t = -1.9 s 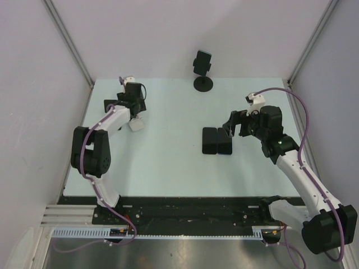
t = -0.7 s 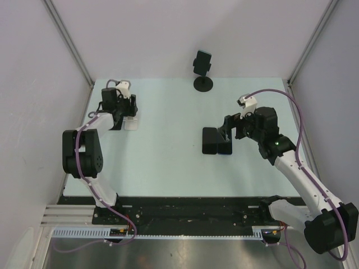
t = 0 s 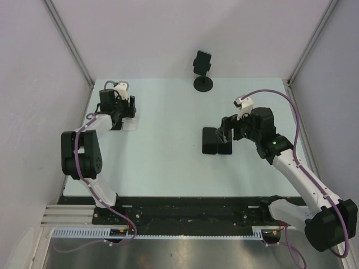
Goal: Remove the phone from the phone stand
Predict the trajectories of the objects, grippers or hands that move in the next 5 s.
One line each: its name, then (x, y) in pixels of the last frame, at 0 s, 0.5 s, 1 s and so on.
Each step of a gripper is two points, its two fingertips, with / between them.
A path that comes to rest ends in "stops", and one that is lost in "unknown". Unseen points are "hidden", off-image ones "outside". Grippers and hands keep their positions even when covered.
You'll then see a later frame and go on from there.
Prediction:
black round-base phone stand: (203, 77) (203, 77) (203, 77) (203, 77) (203, 77) (203, 77) (203, 77) (199, 85) (185, 110) (175, 136) (175, 142)
teal phone with black screen: (203, 63) (203, 63) (203, 63) (203, 63) (203, 63) (203, 63) (203, 63) (197, 71) (182, 94) (171, 120) (172, 130)
robot's left gripper: (122, 108)/(135, 110) (120, 108)/(136, 110) (122, 102)/(138, 104) (123, 102)/(140, 100) (141, 125)/(158, 125) (143, 133)/(159, 133) (144, 136)/(160, 137) (145, 137)/(161, 138) (141, 131)/(158, 133) (144, 125)/(161, 129) (148, 124)/(163, 132)
robot's right gripper: (216, 131)/(233, 124) (216, 131)/(232, 124) (215, 130)/(232, 122) (217, 114)/(233, 112) (214, 80)/(228, 77) (204, 70)/(215, 64) (201, 63)/(208, 59) (204, 64)/(204, 64) (181, 91)/(181, 91) (174, 115)/(174, 114) (176, 127)/(179, 120)

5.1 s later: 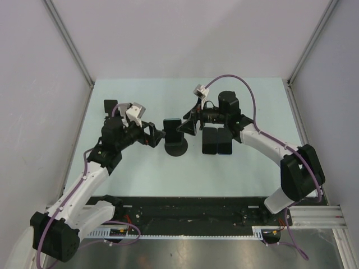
teal phone with black screen: (173, 132) (173, 132) (173, 132) (173, 132) (174, 130) (177, 128) (181, 130) (182, 131) (182, 132) (181, 133) (178, 131)
robot's left gripper: (149, 124)/(165, 132) (136, 120)/(154, 128) (134, 128)/(153, 134) (136, 128)/(154, 134) (137, 128)/(155, 135) (150, 133)/(165, 143) (160, 128)/(173, 139) (172, 129)/(182, 140) (173, 133)/(181, 139) (176, 136)/(178, 137) (171, 134)/(173, 136)
robot's right gripper: (177, 128)/(183, 118) (170, 125)/(189, 116) (165, 121)/(187, 116) (163, 124)/(184, 119) (165, 126)/(180, 122) (170, 124)/(183, 116) (174, 130)/(182, 119) (173, 132)/(182, 121) (172, 132)/(182, 122) (175, 132)/(184, 122) (187, 122)/(187, 122)

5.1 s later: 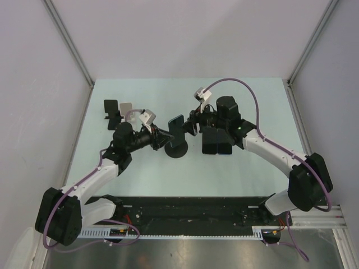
robot's left gripper: (171, 134)/(173, 136) (172, 134)/(174, 136) (171, 134)/(174, 136) (169, 134)/(174, 137) (164, 134)/(173, 142) (168, 139)/(174, 144) (174, 140)/(174, 141) (173, 140)/(175, 141) (173, 139)/(175, 141) (170, 136)/(176, 141) (172, 139)/(173, 140)
robot's right gripper: (181, 126)/(188, 119) (167, 128)/(182, 116) (167, 128)/(183, 118) (167, 128)/(180, 120) (169, 131)/(182, 122) stops

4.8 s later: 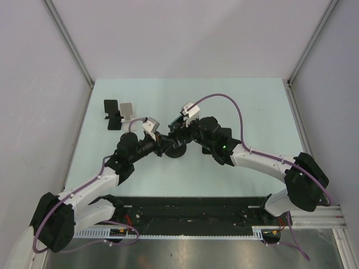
teal phone with black screen: (177, 129) (181, 131) (183, 131) (182, 131) (178, 131) (175, 130) (170, 128) (173, 128) stops
robot's left gripper: (172, 138)/(173, 139) (173, 140)/(175, 141) (165, 132)/(172, 138) (172, 137)/(182, 145) (177, 137)/(179, 139) (172, 138)/(175, 140) (165, 133)/(168, 135) (168, 134)/(171, 136) stops
robot's right gripper: (170, 132)/(182, 123) (174, 134)/(183, 124) (177, 135)/(186, 125) (175, 133)/(186, 125) (174, 133)/(186, 126) (174, 135)/(184, 127) (186, 131)/(189, 129) (170, 127)/(184, 116) (166, 128)/(181, 117) (166, 128)/(177, 120) (168, 131)/(178, 122)

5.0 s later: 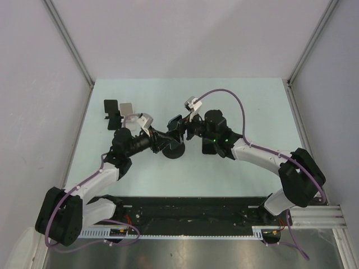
black round-base phone stand: (173, 143) (174, 146) (174, 146) (174, 146) (174, 146) (174, 148) (173, 149) (173, 151) (175, 152) stops
teal phone with black screen: (175, 129) (170, 133) (171, 134) (171, 134) (172, 135) (174, 135) (175, 135) (176, 134) (179, 133) (181, 133) (182, 132)
robot's left gripper: (170, 136)/(173, 138) (166, 133)/(171, 137) (165, 134)/(171, 139) (161, 135)/(166, 139) (163, 137)/(165, 140) (173, 144)/(176, 148) (170, 141)/(177, 149) (150, 133)/(163, 140) (154, 135)/(167, 144) (169, 133)/(180, 144) (177, 136)/(180, 138)
robot's right gripper: (169, 131)/(178, 122) (177, 128)/(177, 128) (171, 132)/(182, 122) (171, 132)/(183, 121) (171, 133)/(185, 122) (179, 130)/(194, 120) (178, 132)/(194, 120) (165, 139)/(183, 126) (179, 129)/(180, 128) stops

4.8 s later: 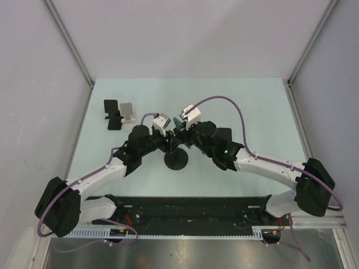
black round-base phone stand: (176, 153) (177, 152) (177, 152) (178, 152) (176, 153) (175, 152) (171, 149) (169, 149) stops
teal phone with black screen: (182, 132) (182, 132) (182, 131) (182, 131) (182, 130) (180, 123) (174, 117) (197, 100) (208, 103) (209, 109) (205, 113)
robot's left gripper: (174, 135)/(181, 140) (177, 136)/(180, 139) (176, 136)/(180, 139) (175, 136)/(179, 138) (172, 138)/(177, 139) (169, 136)/(173, 137) (165, 134)/(170, 135) (163, 133)/(169, 135) (152, 123)/(170, 133) (169, 106)/(185, 123) (191, 109)/(203, 128)
robot's right gripper: (181, 129)/(181, 128) (175, 126)/(179, 124) (177, 126)/(178, 125) (180, 129)/(181, 129) (181, 129)/(182, 128) (182, 121)/(183, 120) (176, 114)/(177, 114) (197, 98)/(198, 97) (211, 101)/(212, 100) (210, 107)/(211, 106) (206, 110)/(207, 110)

